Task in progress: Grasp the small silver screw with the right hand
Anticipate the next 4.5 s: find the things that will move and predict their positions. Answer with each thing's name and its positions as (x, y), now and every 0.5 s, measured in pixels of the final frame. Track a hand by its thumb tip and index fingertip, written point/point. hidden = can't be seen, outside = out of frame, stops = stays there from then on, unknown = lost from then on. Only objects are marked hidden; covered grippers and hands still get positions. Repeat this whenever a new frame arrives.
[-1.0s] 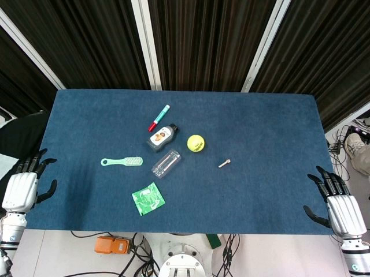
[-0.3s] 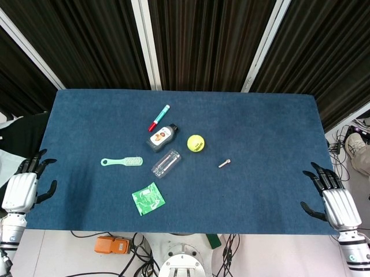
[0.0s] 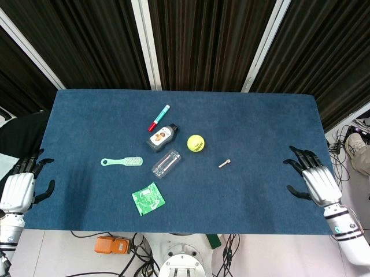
small silver screw: (224, 163) (224, 163) (224, 163) (224, 163) (224, 163) (224, 163) (225, 163) (224, 163) (221, 153) (219, 133)
right robot hand: (288, 186)/(284, 162) (252, 168)/(244, 152) (239, 166)/(234, 155) (231, 164)/(227, 157) (227, 164)/(224, 159) (225, 165)/(223, 161) (226, 164)/(224, 161) (225, 164)/(223, 160) (223, 154)/(221, 150) (220, 136)/(219, 130)

